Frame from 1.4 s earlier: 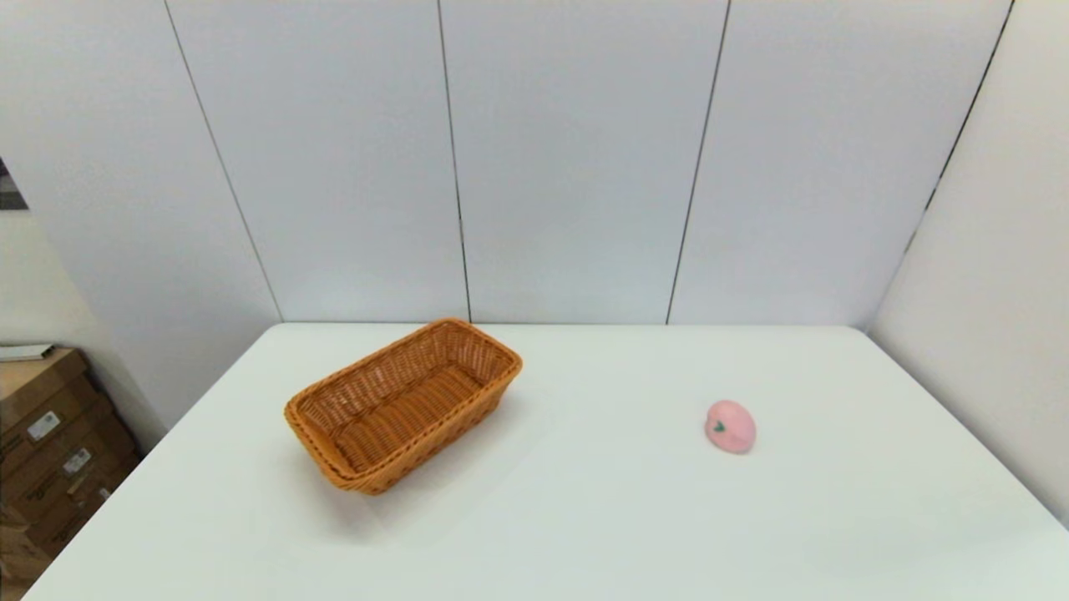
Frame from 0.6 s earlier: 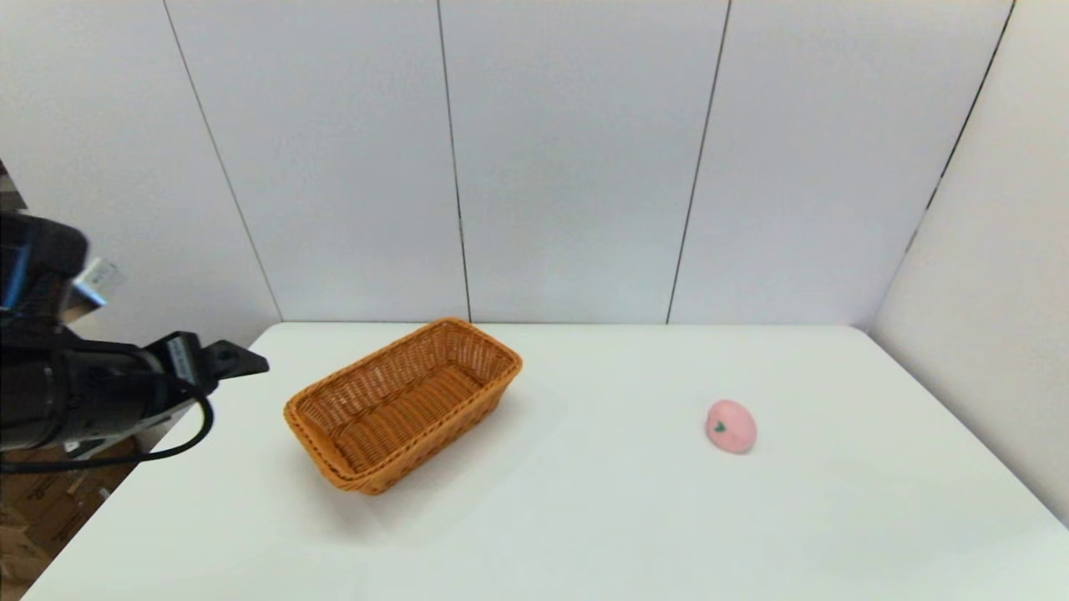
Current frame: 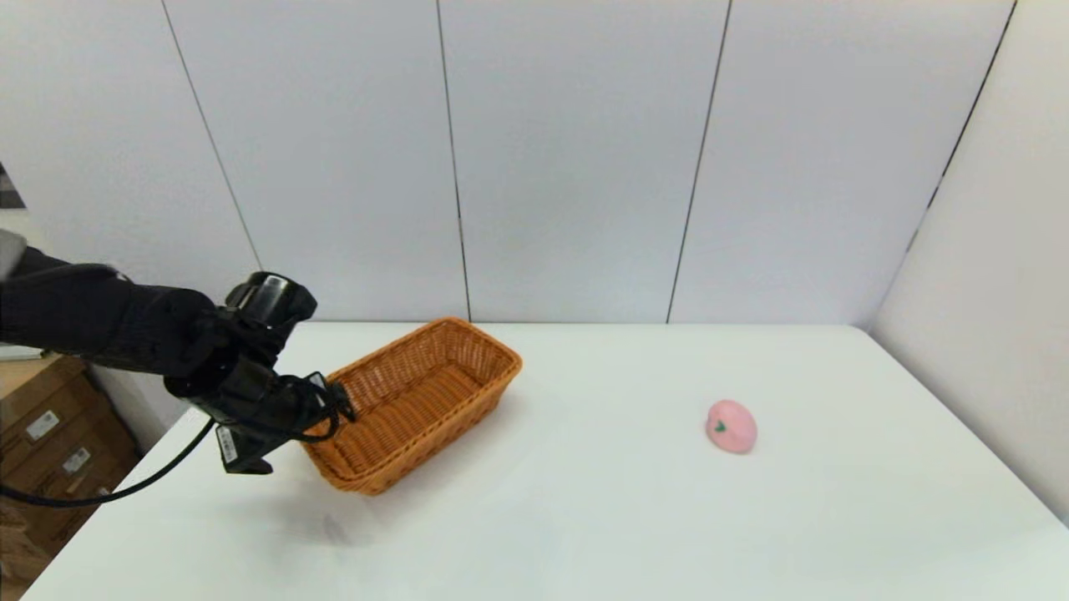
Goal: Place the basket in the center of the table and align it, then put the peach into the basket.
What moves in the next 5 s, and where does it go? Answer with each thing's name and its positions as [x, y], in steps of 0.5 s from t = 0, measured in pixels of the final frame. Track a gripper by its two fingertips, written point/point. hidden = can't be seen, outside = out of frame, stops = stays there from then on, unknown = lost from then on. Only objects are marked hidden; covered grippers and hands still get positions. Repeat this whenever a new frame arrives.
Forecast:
brown wicker basket: [403, 406] [412, 406] [420, 407] [440, 411] [500, 430] [558, 457] [582, 498] stops
left gripper: [354, 419]/[272, 469] [356, 432]/[300, 466] [359, 445]/[328, 463] [369, 457]/[359, 462] [412, 462]/[403, 466] [454, 475]/[445, 478] [480, 491]/[466, 496] [454, 455]/[401, 464] [351, 485]/[306, 496] [231, 534]/[207, 546] [110, 583]/[107, 596]

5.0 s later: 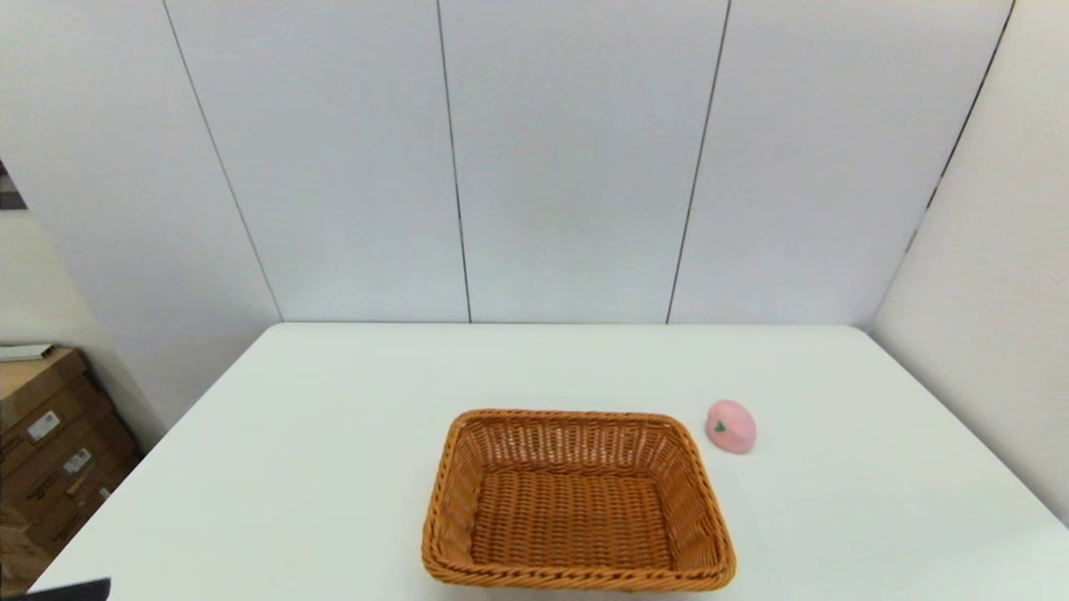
pink peach: [730, 426] [730, 426] [730, 426] [730, 426] [730, 426] [730, 426] [730, 426] [730, 426] [731, 424] [734, 415] [729, 389]
right gripper: outside outside outside outside [864, 351]/[864, 356] [825, 361]/[843, 369] [761, 380]/[808, 390] [710, 400]/[776, 413] [711, 421]/[761, 432] [719, 409]/[753, 419] [717, 390]/[752, 391]

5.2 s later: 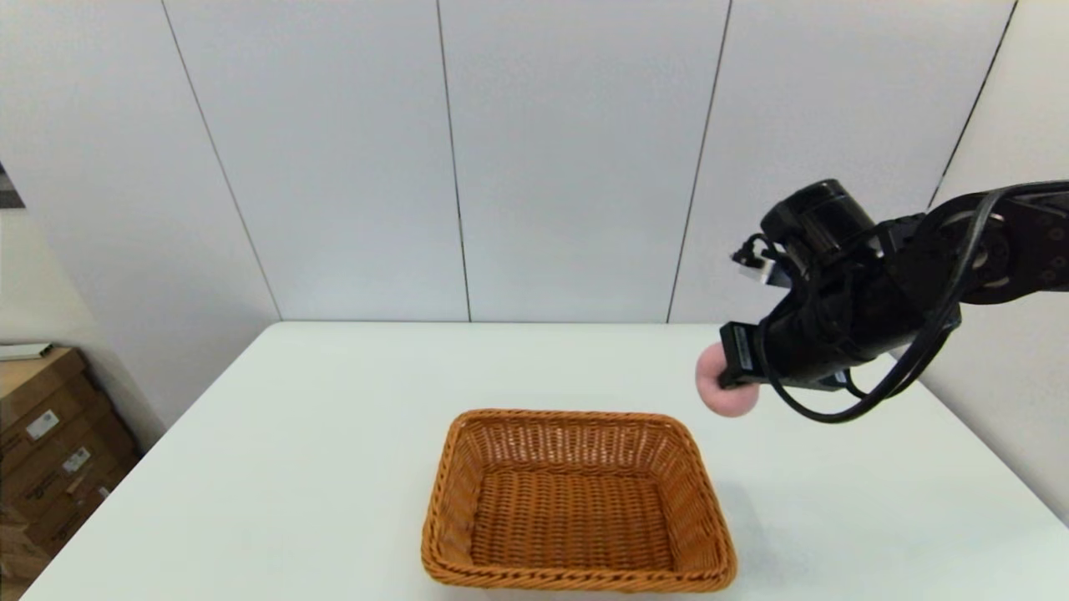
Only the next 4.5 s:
pink peach: [727, 379] [672, 443] [625, 498] stops
right gripper: [717, 382]/[752, 381] [655, 434]/[700, 434] [604, 473]/[661, 475] [654, 424]/[729, 428] [808, 361]/[882, 383] [909, 361]/[984, 397] outside outside outside outside

